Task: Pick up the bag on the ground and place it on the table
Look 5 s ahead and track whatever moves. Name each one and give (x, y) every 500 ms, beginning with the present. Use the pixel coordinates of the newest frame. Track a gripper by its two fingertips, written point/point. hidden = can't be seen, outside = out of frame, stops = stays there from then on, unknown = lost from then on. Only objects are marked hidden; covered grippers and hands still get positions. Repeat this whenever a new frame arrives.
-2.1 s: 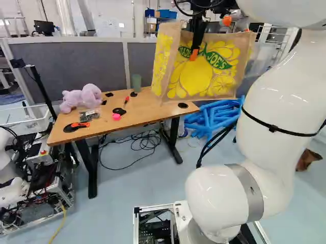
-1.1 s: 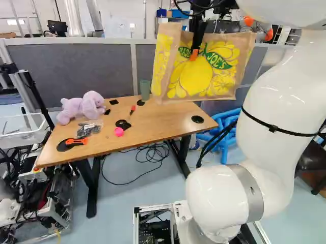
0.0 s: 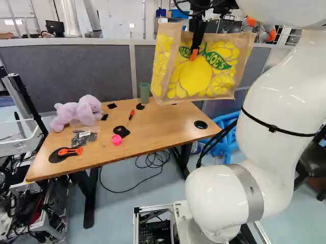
burlap tote bag with lemon print: (201, 65) (198, 72) (195, 79) (192, 84) (189, 89) (184, 94) (182, 100) (181, 101) stops
robot's right gripper: (190, 60)/(192, 61) (189, 67)/(190, 68) (187, 73)/(188, 74) (184, 78)/(185, 79) (182, 83)/(182, 84) (177, 88)/(177, 89) (175, 94)/(176, 95) (175, 97)/(176, 98) (175, 97)/(176, 98) (174, 96)/(176, 98) (172, 91)/(179, 98)

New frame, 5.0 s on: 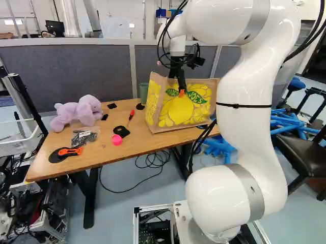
burlap tote bag with lemon print: (182, 103) (182, 103) (182, 103) (182, 103) (182, 103) (182, 103) (182, 103) (182, 103) (181, 101) (180, 99) (179, 95)
robot's right gripper: (172, 91)/(179, 98) (172, 87)/(180, 95) (173, 81)/(181, 90) (173, 75)/(182, 84) (175, 70)/(183, 79) (176, 66)/(185, 75) stops

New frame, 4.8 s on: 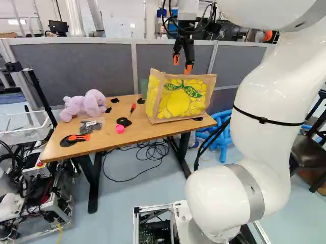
burlap tote bag with lemon print: (179, 97) (178, 93) (177, 90) stops
robot's right gripper: (176, 66)/(185, 75) (176, 66)/(185, 75) (176, 66)/(185, 75) (176, 66)/(185, 75) (176, 66)/(185, 76) (174, 68)/(185, 79) (172, 71)/(184, 83) (170, 75)/(183, 89) (167, 81)/(183, 94) (166, 87)/(183, 99) (166, 94)/(185, 103)

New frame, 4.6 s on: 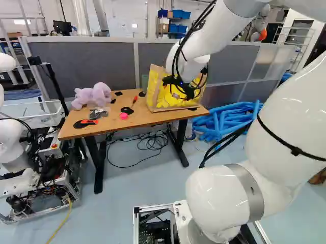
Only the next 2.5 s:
robot's right gripper: (166, 89)/(184, 100) (166, 95)/(185, 103) (166, 101)/(187, 106) (167, 105)/(189, 107) (168, 108)/(190, 108) (169, 109)/(191, 109)

